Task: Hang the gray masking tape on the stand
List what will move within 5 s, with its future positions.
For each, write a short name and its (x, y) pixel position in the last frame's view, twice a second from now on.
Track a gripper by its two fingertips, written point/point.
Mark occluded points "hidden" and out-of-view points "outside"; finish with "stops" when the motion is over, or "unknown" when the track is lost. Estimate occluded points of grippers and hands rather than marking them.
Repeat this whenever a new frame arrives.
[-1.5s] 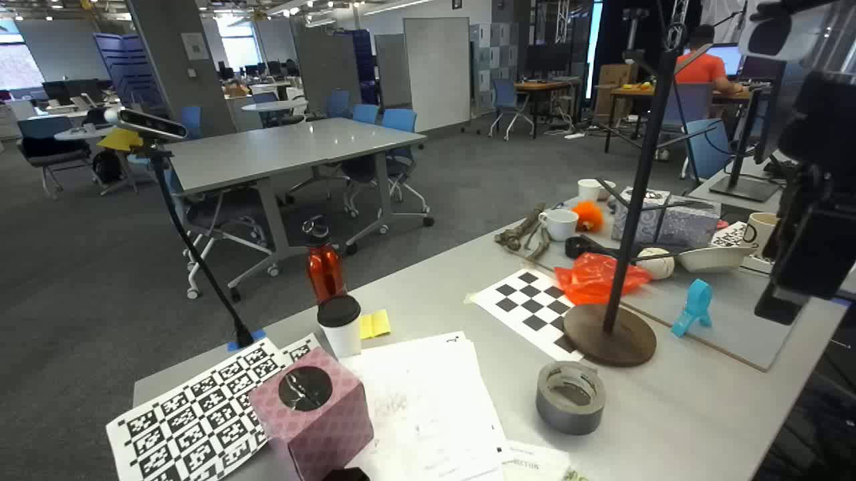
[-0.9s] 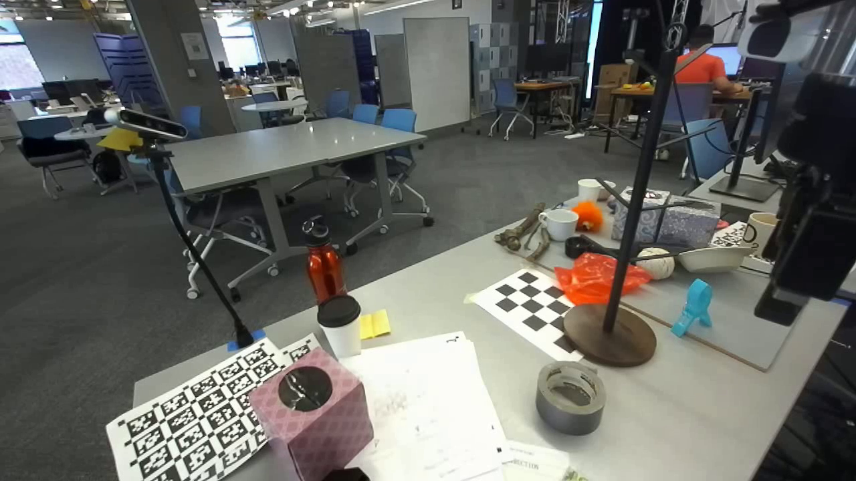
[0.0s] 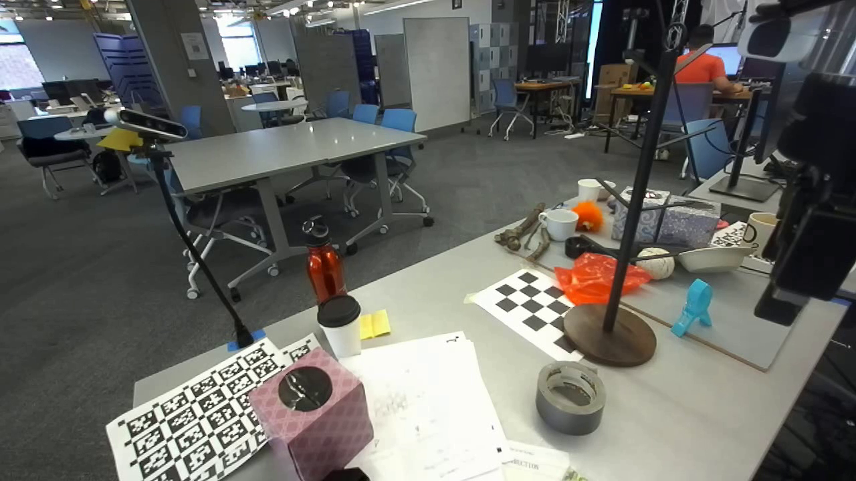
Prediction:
gripper: (775, 257)/(770, 313) (775, 257)/(770, 313) (770, 268)/(760, 321) (725, 312)/(693, 355) (689, 337)/(645, 369) (685, 337)/(640, 367) (659, 347)/(611, 364) (628, 371)/(580, 385) (635, 385)/(587, 400) stops

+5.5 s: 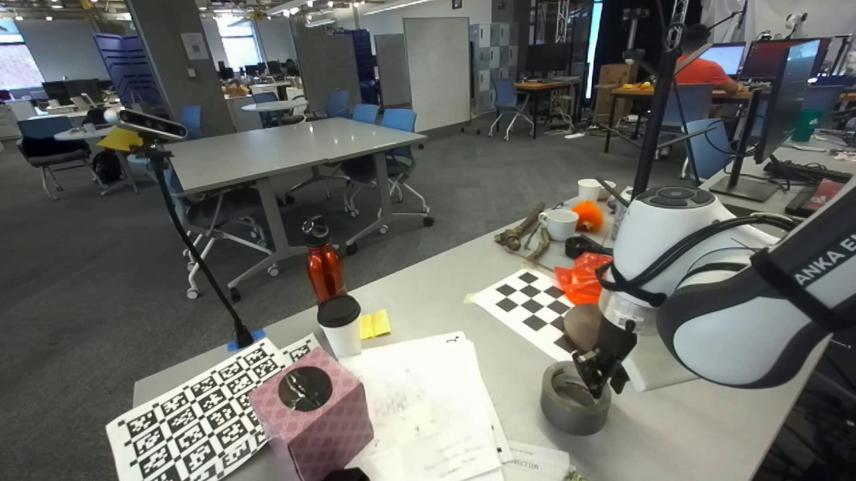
gray tape roll: (575, 398) (581, 406) (600, 416) (630, 403) (667, 384) (683, 380) (709, 368) (735, 356) (754, 347) (758, 345) (768, 319)
gripper: (615, 388)/(594, 394) (609, 395)/(601, 398) (624, 410)/(616, 413) (656, 384)/(648, 388) (696, 363)/(688, 368) (703, 364)/(695, 369) (726, 353)/(716, 357) (778, 331)/(767, 334) (788, 332)/(776, 336) (791, 331)/(779, 334) (804, 309)/(792, 311)

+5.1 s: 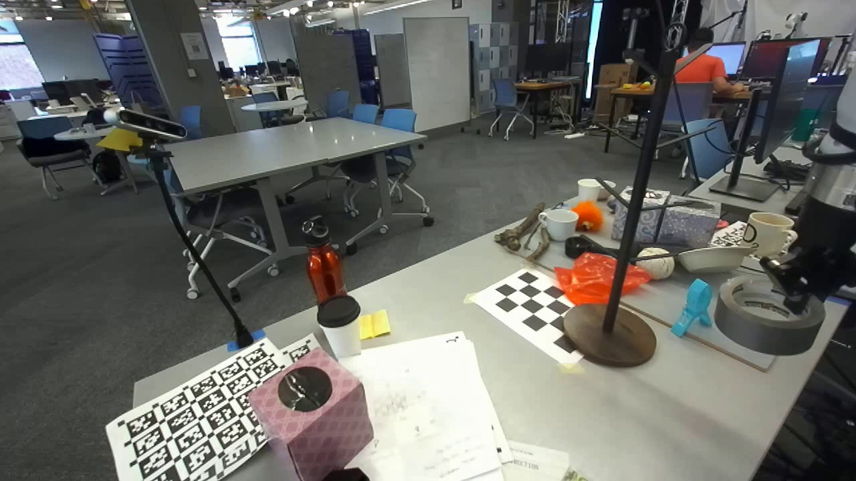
gray tape roll: (769, 315) (770, 275) (761, 261) (752, 253) (740, 239) (735, 237) (733, 239) (726, 241) (717, 243) (708, 244) (703, 246)
gripper: (806, 305)/(793, 307) (810, 268)/(797, 269) (799, 256)/(786, 256) (794, 257)/(781, 256) (776, 239)/(765, 236) (771, 247)/(760, 244) (770, 253)/(758, 250) (762, 244)/(752, 240) (744, 237)/(734, 233) (737, 252)/(727, 248) (737, 260)/(727, 256)

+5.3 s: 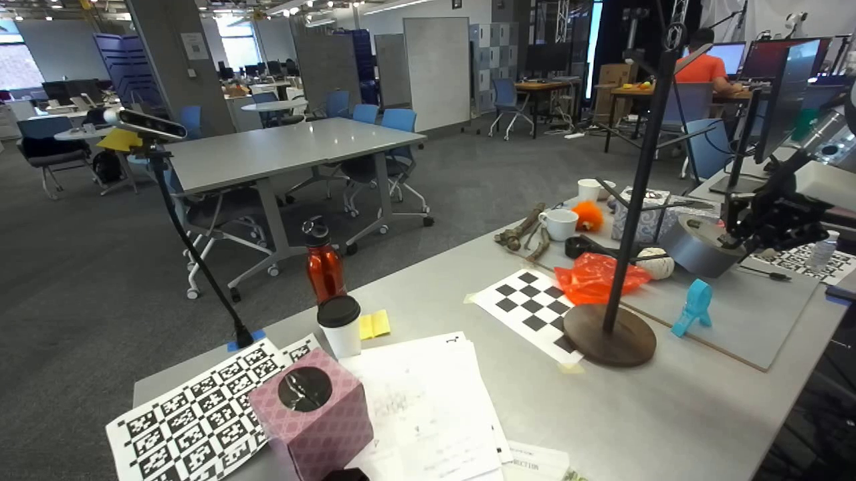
gray tape roll: (702, 247) (691, 249) (682, 255) (672, 262) (662, 269) (653, 275) stops
gripper: (734, 259)/(725, 255) (722, 261)/(712, 258) (712, 268)/(702, 264) (727, 269)/(687, 254) (752, 268)/(696, 254) (783, 254)/(722, 249) (803, 229)/(739, 232) (792, 200)/(728, 209) (806, 193)/(738, 203) stops

